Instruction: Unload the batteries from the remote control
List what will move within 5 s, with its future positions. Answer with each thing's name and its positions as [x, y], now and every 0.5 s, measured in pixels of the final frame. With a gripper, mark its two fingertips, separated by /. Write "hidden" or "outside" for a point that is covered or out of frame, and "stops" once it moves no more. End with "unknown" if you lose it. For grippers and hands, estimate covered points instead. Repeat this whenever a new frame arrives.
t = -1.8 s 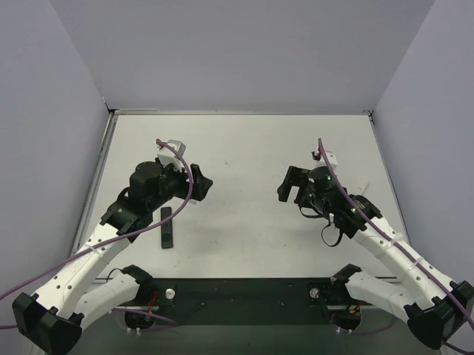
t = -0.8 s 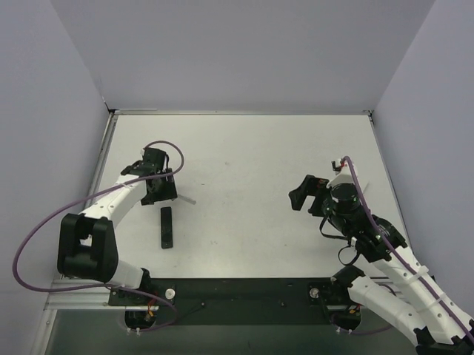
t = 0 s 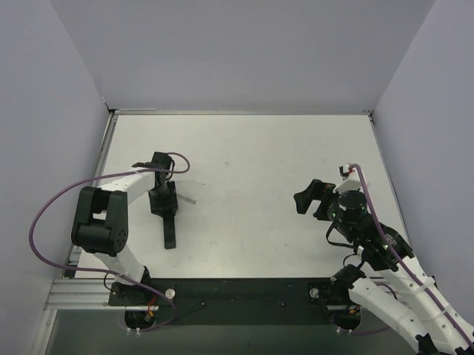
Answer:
black remote control: [169, 228] [210, 221] [232, 217] [236, 218] [238, 217] [247, 213] [259, 204] [259, 204] [259, 202] [251, 206] [245, 213]
robot's left gripper: [163, 216]/[174, 214] [206, 204]/[212, 200] [237, 198]/[237, 198] [241, 199]/[241, 199] [243, 198]/[243, 198] [234, 181]/[242, 187] [235, 207]/[247, 217] [248, 215]/[257, 221] [256, 218]/[258, 219] [245, 220]/[247, 221] [241, 233]/[242, 233]
robot's right gripper: [295, 195]/[322, 199] [268, 210]/[287, 204] [248, 220]/[258, 210] [236, 220]/[244, 213] [232, 209]/[235, 208] [241, 204]/[245, 205] [257, 195]/[263, 200] [256, 195]/[262, 200] [258, 195]/[264, 201] [262, 196]/[281, 199] [253, 209]/[269, 199]

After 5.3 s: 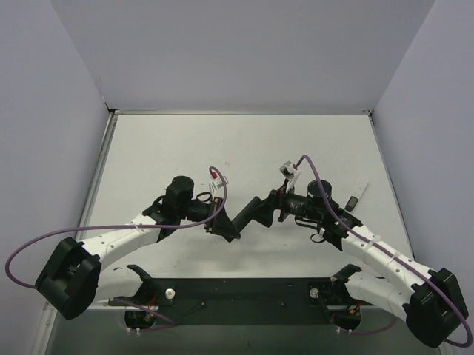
black remote control: [243, 218] [243, 220] [242, 219] [243, 219] [243, 220] [243, 220] [243, 219] [239, 217] [232, 216] [228, 220] [226, 223]
black battery cover: [253, 206] [253, 207] [252, 207] [253, 207] [253, 209] [253, 209] [254, 212] [249, 231] [245, 243] stops
robot's left gripper: [240, 235]/[241, 235] [239, 237]/[240, 238] [239, 237]/[240, 237] [239, 237]/[240, 237] [239, 238]/[239, 238] [239, 239]/[239, 238] [240, 237]/[240, 237] [239, 238]/[240, 237] [229, 229]/[231, 229] [225, 230]/[228, 229] [217, 238]/[227, 235]
robot's right gripper: [248, 213]/[260, 202] [247, 213]/[256, 203] [253, 208]/[256, 204] [257, 204]/[263, 198] [250, 212]/[259, 203] [249, 211]/[253, 207] [253, 207]/[256, 204] [261, 198]/[265, 196] [267, 203]/[275, 203] [263, 213]/[272, 213] [270, 209]/[281, 210]

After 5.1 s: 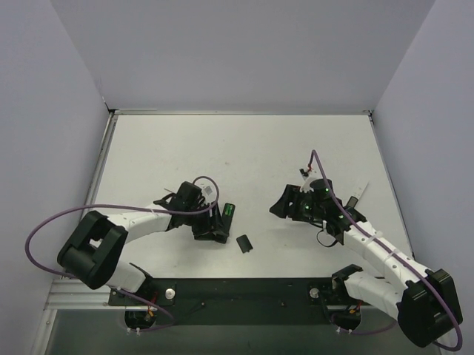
white remote control: [357, 196] [357, 196] [357, 196] [357, 196] [355, 194] [303, 191] [256, 191] [247, 195] [240, 199] [240, 202] [240, 207]
white battery cover: hidden hidden hidden hidden hidden hidden [254, 189] [245, 194] [239, 198] [238, 201] [238, 205]
robot's left gripper: [216, 238]/[228, 234] [206, 209]/[226, 208] [195, 201]/[216, 206] [195, 199]/[215, 205] [194, 197]/[213, 203] [202, 198]/[219, 200] [233, 191]/[240, 190] [237, 184]/[240, 185] [239, 184]/[240, 185] [239, 187]/[240, 187] [239, 194]/[240, 193]
robot's right gripper: [271, 209]/[283, 211] [304, 192]/[328, 203] [347, 203]/[368, 218] [345, 197]/[362, 210] [345, 201]/[351, 205] [290, 190]/[295, 192] [252, 207]/[254, 206] [245, 211]/[246, 210] [241, 215]/[242, 213] [242, 215]/[244, 213] [242, 209]/[249, 206]

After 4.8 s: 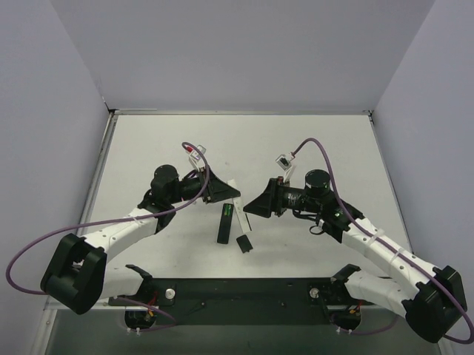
robot's left gripper: [238, 193]/[240, 192] [240, 194]/[241, 194] [238, 195]/[241, 193] [232, 195]/[236, 191] [230, 193]/[234, 189] [229, 193]/[233, 189] [227, 194]/[230, 190] [225, 196]/[229, 191] [226, 194]/[229, 188] [224, 194]/[228, 189] [224, 199]/[228, 194]
robot's right gripper: [244, 208]/[250, 205] [239, 206]/[245, 204] [238, 213]/[248, 210] [236, 217]/[251, 210] [241, 217]/[252, 212] [241, 216]/[247, 213] [240, 213]/[246, 210] [239, 212]/[247, 208] [241, 207]/[249, 202] [240, 208]/[248, 204] [242, 215]/[250, 211]

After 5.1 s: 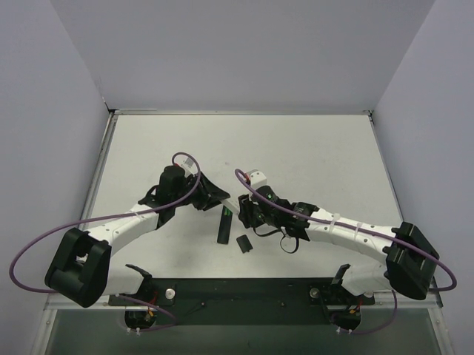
robot's left gripper: [224, 199]/[228, 195] [223, 200]/[227, 196] [218, 196]/[222, 191] [220, 198]/[224, 193] [222, 200]/[226, 195] [225, 199]/[229, 194] [228, 198]/[232, 194] [229, 197]/[233, 193] [229, 197]/[233, 192] [236, 199]/[239, 195] [232, 201]/[235, 196]
robot's right gripper: [242, 215]/[250, 212] [244, 216]/[251, 213] [262, 220]/[270, 217] [249, 221]/[263, 213] [245, 218]/[252, 213] [246, 215]/[252, 211] [246, 213]/[253, 207] [246, 211]/[253, 205] [247, 210]/[253, 204] [231, 202]/[239, 193] [234, 204]/[248, 190]

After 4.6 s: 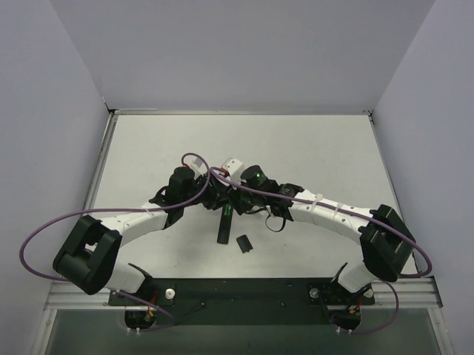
white remote control: [236, 201] [238, 203] [235, 202] [234, 196] [233, 193] [251, 185] [268, 183] [288, 187] [285, 195] [282, 199] [283, 200]
white battery cover: hidden [235, 203] [233, 203] [232, 197] [231, 196] [250, 222] [271, 237] [278, 236] stops
robot's left gripper: [236, 200]/[239, 195] [229, 197]/[232, 192] [225, 200]/[226, 193] [220, 193]/[221, 187] [219, 190]/[219, 185] [220, 193]/[224, 186] [215, 197]/[222, 193] [210, 191]/[220, 189] [203, 193]/[215, 192] stops
robot's right gripper: [231, 202]/[238, 194] [240, 202]/[256, 189] [242, 199]/[257, 190] [243, 191]/[257, 193] [242, 189]/[249, 193] [252, 178]/[256, 180] [276, 174]/[281, 175] [300, 178]/[306, 182] [293, 191]/[296, 197] [292, 193]/[294, 199] [293, 193]/[296, 205]

